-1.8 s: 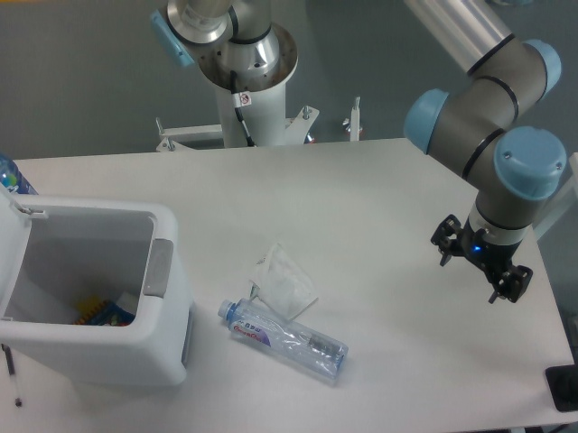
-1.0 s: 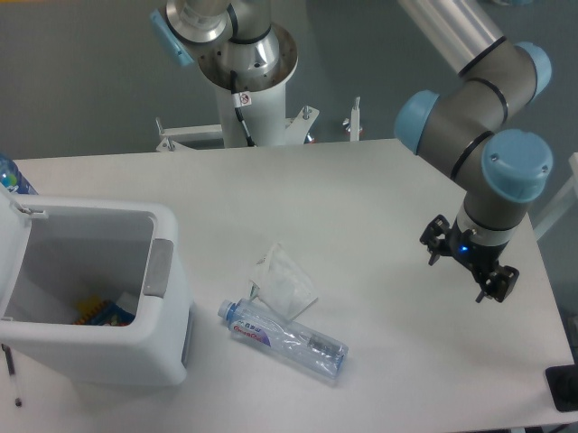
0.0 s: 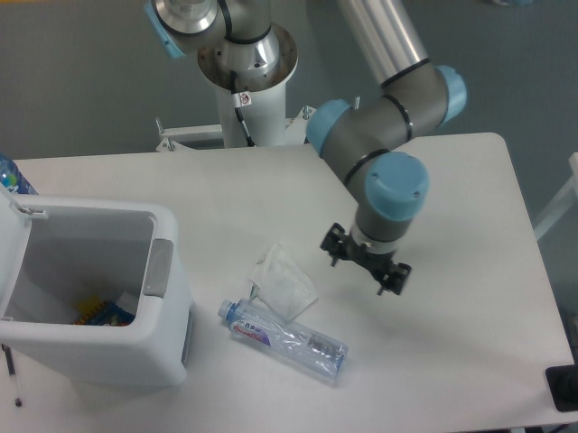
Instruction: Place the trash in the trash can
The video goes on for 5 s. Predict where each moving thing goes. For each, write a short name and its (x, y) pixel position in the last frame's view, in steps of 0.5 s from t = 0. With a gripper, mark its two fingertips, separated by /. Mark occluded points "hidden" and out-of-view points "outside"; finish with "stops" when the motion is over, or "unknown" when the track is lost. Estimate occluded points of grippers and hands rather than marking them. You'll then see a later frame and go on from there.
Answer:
white crumpled wrapper: (284, 283) (284, 284) (284, 287) (292, 297) (318, 298) (346, 302) (357, 318) (349, 328) (302, 320) (214, 290) (129, 264)
gripper: (379, 290)/(336, 264) (315, 286)/(273, 262) (300, 292)/(266, 276) (285, 286)/(282, 284) (309, 278)/(308, 277) (342, 274)/(342, 274) (348, 294)/(347, 294) (334, 304)/(333, 304) (302, 302)/(299, 301) (213, 264)/(210, 263) (97, 229)/(90, 227)

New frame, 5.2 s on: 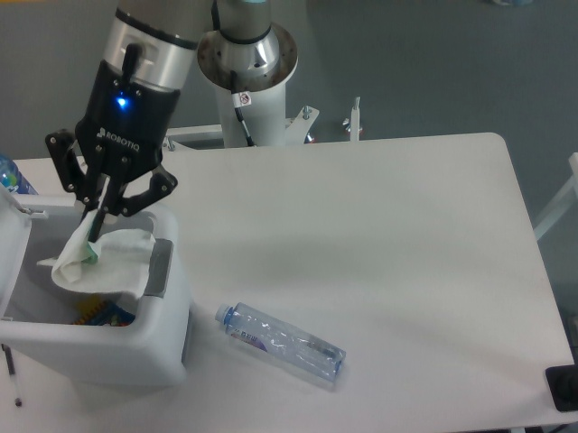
white crumpled wrapper: (104, 261) (109, 284) (112, 297) stops
gripper: (92, 235)/(78, 230) (131, 265)/(56, 232) (246, 289)/(172, 275) (344, 313)/(284, 314) (381, 315)/(329, 325) (380, 324)/(334, 343) (377, 335)/(335, 362) (373, 340)/(334, 373) (354, 338)/(319, 375) (348, 336)/(319, 371) (351, 344)/(330, 373)

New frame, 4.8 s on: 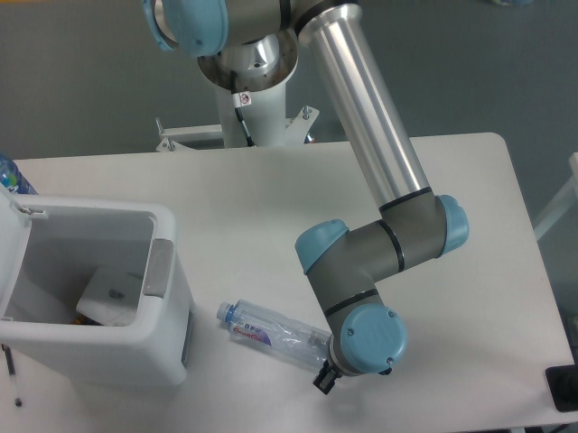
clear plastic bottle: (284, 337) (283, 335) (277, 331) (279, 336) (285, 347) (294, 354) (302, 357) (303, 356) (278, 338) (226, 318) (164, 311)
gripper: (352, 341)/(327, 373) (350, 346)/(330, 374) (343, 347)/(323, 374) (343, 353)/(328, 372) (355, 371)/(340, 391) (369, 388)/(351, 407) (376, 401)/(354, 418) (370, 394)/(341, 405) (347, 381)/(309, 386) (275, 355)/(234, 346) (172, 356)/(130, 341)

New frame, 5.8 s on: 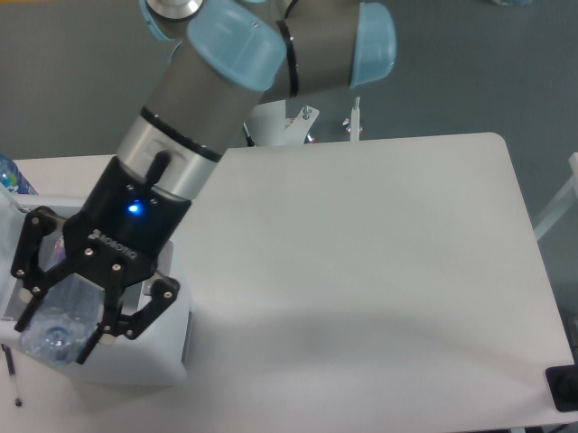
clear plastic bottle: (69, 300) hidden hidden (134, 275) (135, 278) (135, 279) (135, 280) (135, 285) (132, 295) (127, 308) (124, 316)
gripper: (67, 353)/(27, 333) (48, 341)/(3, 312) (83, 337)/(5, 288) (246, 329)/(163, 292) (364, 310)/(281, 284) (474, 301)/(398, 287) (523, 307)/(453, 300) (494, 288)/(432, 273) (474, 264)/(425, 233) (477, 256)/(434, 220) (475, 266)/(432, 231)

